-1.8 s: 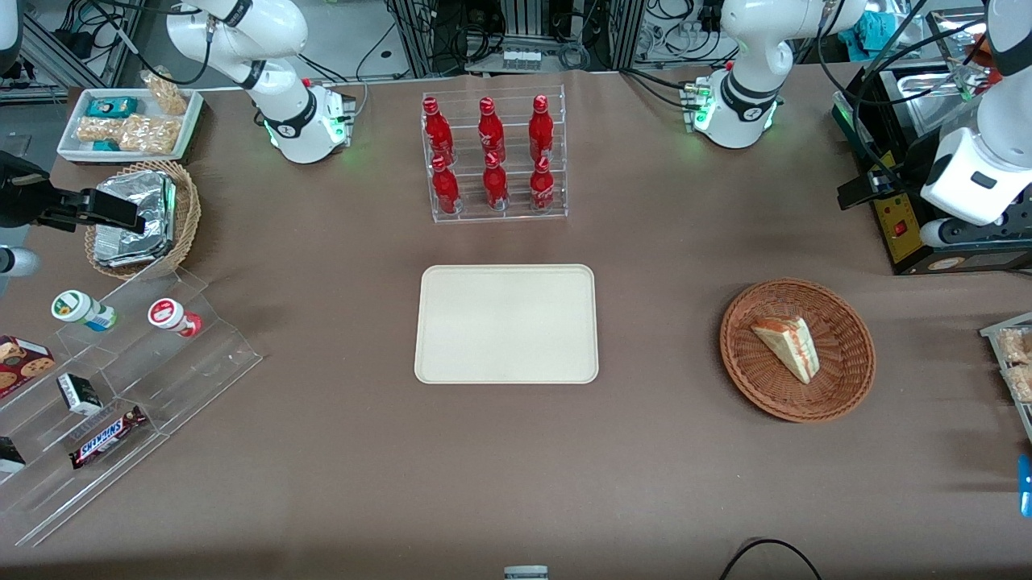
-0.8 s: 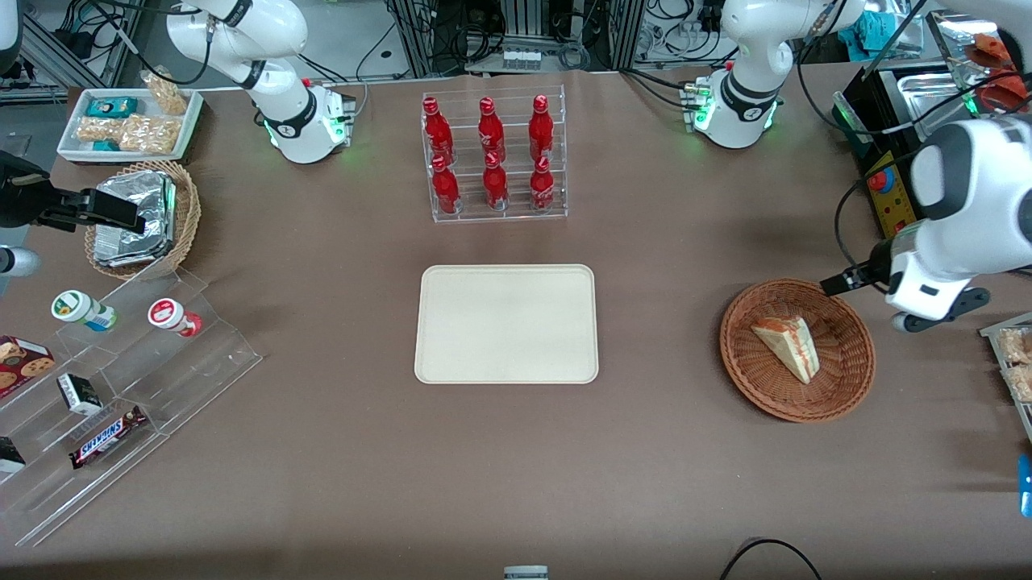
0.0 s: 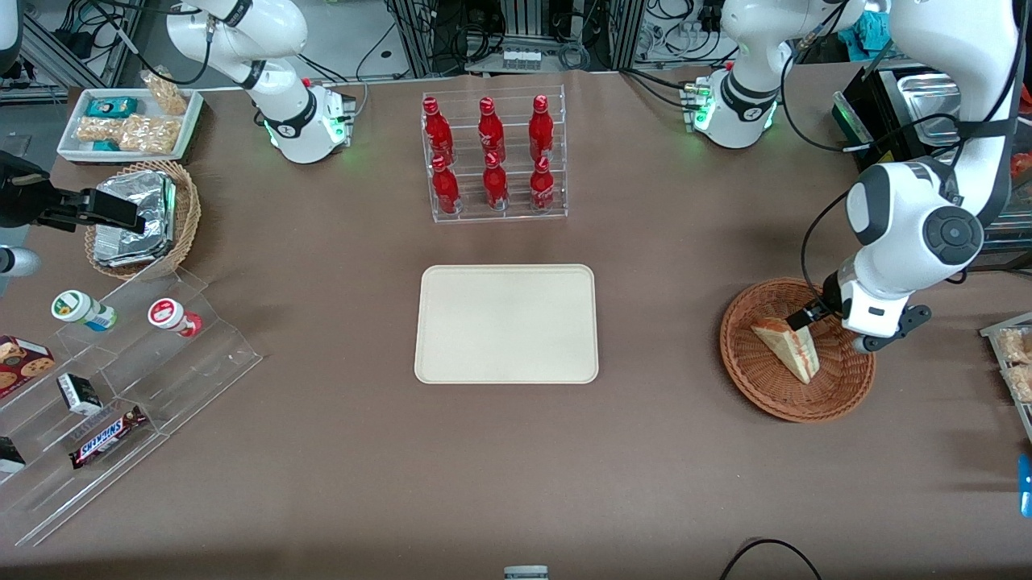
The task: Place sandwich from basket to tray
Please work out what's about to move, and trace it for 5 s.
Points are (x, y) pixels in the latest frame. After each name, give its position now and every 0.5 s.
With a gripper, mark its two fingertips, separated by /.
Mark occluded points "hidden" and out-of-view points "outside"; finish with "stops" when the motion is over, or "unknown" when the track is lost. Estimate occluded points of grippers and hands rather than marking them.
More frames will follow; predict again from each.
triangular sandwich: (789, 346) (789, 346) (789, 346) (778, 342) (749, 332) (674, 315) (584, 325) (544, 325) (530, 320) (525, 318) (517, 317)
gripper: (792, 325)/(829, 303) (777, 339)/(812, 317) (775, 342)/(804, 324) (784, 337)/(791, 333) (746, 312)/(752, 310) (662, 289)/(669, 287) (569, 307)/(576, 304) (517, 287)/(525, 285) stops

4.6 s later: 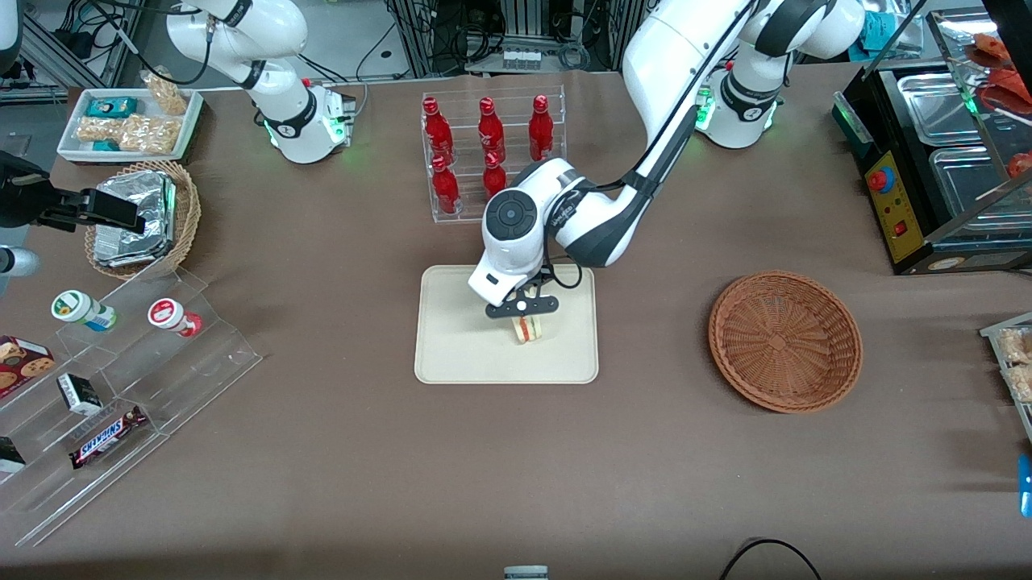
gripper: (515, 291)/(524, 289) (512, 291)/(521, 292) (507, 295)/(518, 296) (497, 294)/(523, 298) (489, 293)/(532, 298) (566, 290)/(620, 286) (741, 256)/(802, 238) (875, 209)/(939, 191) (865, 192)/(929, 176) (859, 225)/(922, 211) (868, 231)/(938, 224)

